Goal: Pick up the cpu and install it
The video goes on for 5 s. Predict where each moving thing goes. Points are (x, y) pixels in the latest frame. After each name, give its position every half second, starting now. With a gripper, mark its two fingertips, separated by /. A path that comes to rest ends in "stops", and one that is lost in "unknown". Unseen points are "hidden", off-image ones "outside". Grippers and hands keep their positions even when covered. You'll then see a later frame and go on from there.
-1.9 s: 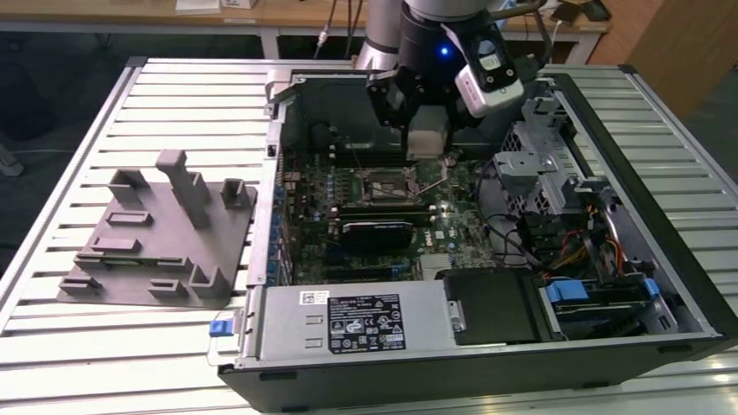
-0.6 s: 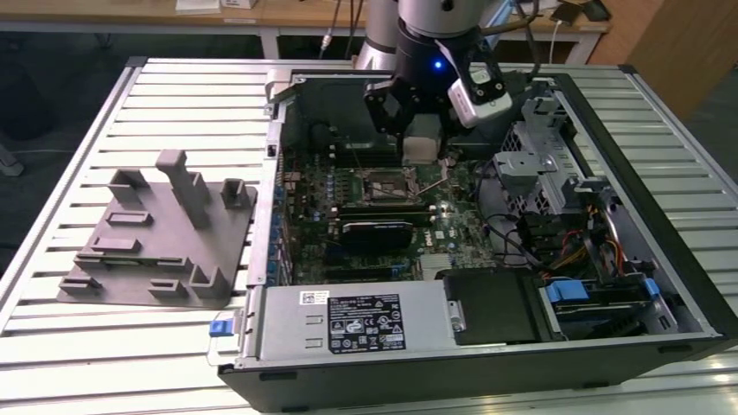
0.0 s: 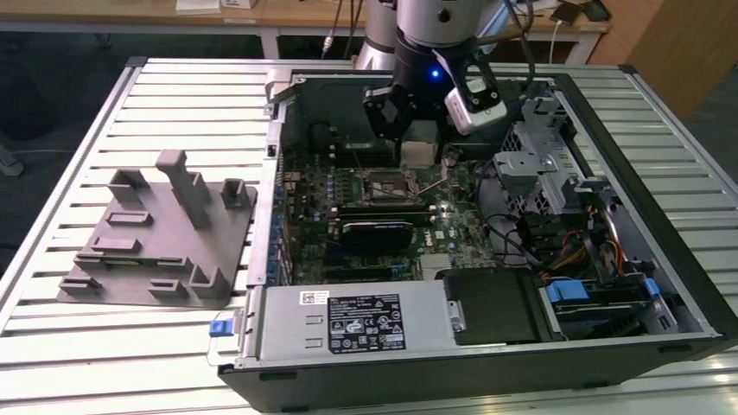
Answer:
square silver CPU: (417, 153) (417, 157) (415, 160) (413, 164) (409, 164) (406, 164) (402, 164) (397, 164) stops
gripper: (433, 163)/(399, 162) (432, 166)/(399, 165) (430, 170)/(398, 169) (428, 172)/(396, 171) (425, 174)/(393, 173) (422, 172)/(390, 172) (417, 172)/(386, 171) (412, 172)/(381, 171) stops

